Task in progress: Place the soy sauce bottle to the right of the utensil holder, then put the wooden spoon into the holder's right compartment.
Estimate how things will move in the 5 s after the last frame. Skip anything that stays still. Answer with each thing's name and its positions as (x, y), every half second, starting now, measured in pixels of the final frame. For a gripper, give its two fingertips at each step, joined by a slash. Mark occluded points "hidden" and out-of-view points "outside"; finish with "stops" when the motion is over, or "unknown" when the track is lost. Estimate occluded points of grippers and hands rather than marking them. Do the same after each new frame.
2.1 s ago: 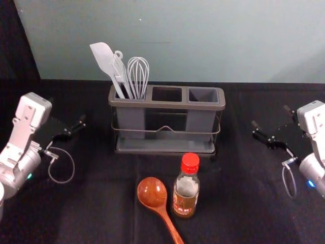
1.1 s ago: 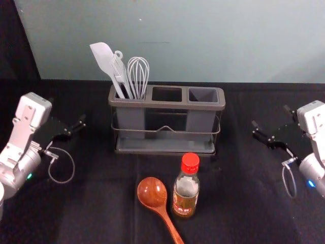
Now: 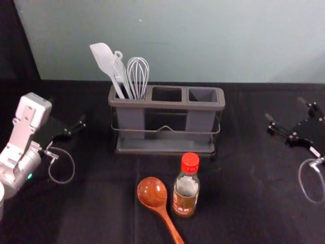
soy sauce bottle with red cap: (186, 188) (186, 188) (186, 188) (186, 188) (186, 188) (186, 188) (186, 188) (186, 188) (190, 182) (193, 176) (233, 148)
robot's right gripper: (267, 119)/(297, 102) (253, 151)/(274, 125) (226, 184)/(238, 149) (203, 191)/(213, 154) (189, 181)/(199, 147) (181, 179)/(192, 145) (180, 181)/(191, 147) (181, 176)/(189, 151) (183, 170)/(188, 156) (192, 159)/(196, 145) (237, 128)/(243, 116)

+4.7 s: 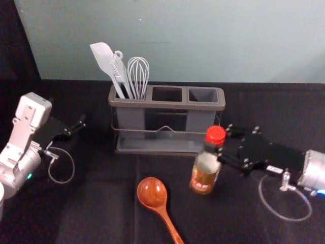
soy sauce bottle with red cap: (207, 162) (251, 138) (253, 129) (247, 122) (239, 121) stops
robot's right gripper: (210, 143)/(215, 130) (254, 119)/(261, 108) (258, 109)/(266, 100) (246, 104)/(253, 95) (238, 102)/(245, 93) (236, 105)/(243, 96) (237, 105)/(245, 97) (238, 105)/(246, 97) (236, 107)/(247, 96) (233, 112)/(252, 91) (235, 108)/(255, 87)

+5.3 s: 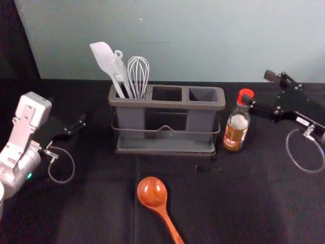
robot's right gripper: (243, 98)/(266, 75) (224, 118)/(246, 88) (167, 168)/(187, 135) (149, 192)/(172, 164) (143, 200)/(166, 172) (143, 199)/(166, 171) (143, 199)/(166, 171) (143, 196)/(166, 168) (144, 186)/(166, 157) (141, 204)/(162, 174) (143, 210)/(164, 181)

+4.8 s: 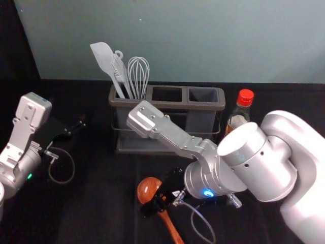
wooden spoon: (159, 207) (159, 207) (159, 207) (159, 207) (159, 207) (159, 207) (159, 207) (159, 207) (159, 208) (159, 207) (161, 198)
robot's right gripper: (141, 210)/(162, 180) (145, 208)/(166, 181) (145, 202)/(167, 174) (146, 208)/(167, 179) (144, 210)/(165, 182) (143, 209)/(164, 182) (141, 209)/(162, 183) (140, 209)/(161, 182) (141, 208)/(160, 183) (142, 207)/(159, 184) (141, 195)/(159, 171)

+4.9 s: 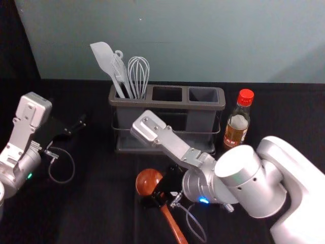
wooden spoon: (160, 202) (165, 180) (187, 128) (196, 91) (204, 54) (205, 37) (201, 38) (199, 51) (200, 70) (202, 86) (201, 94)
robot's right gripper: (141, 199)/(159, 175) (141, 170)/(161, 144) (166, 115)/(189, 86) (194, 60)/(221, 30) (189, 25)/outside (186, 17)/outside (180, 25)/outside (178, 39)/(204, 14) (182, 59)/(207, 35) (187, 80)/(209, 55) (190, 86)/(212, 62)

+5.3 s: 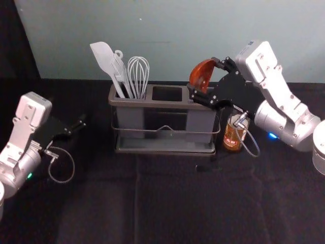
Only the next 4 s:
robot's right gripper: (190, 88)/(212, 63) (189, 89)/(214, 61) (190, 83)/(217, 55) (218, 54)/(256, 28) (267, 79)/(312, 59) (259, 129)/(294, 113) (245, 146)/(276, 133) stops

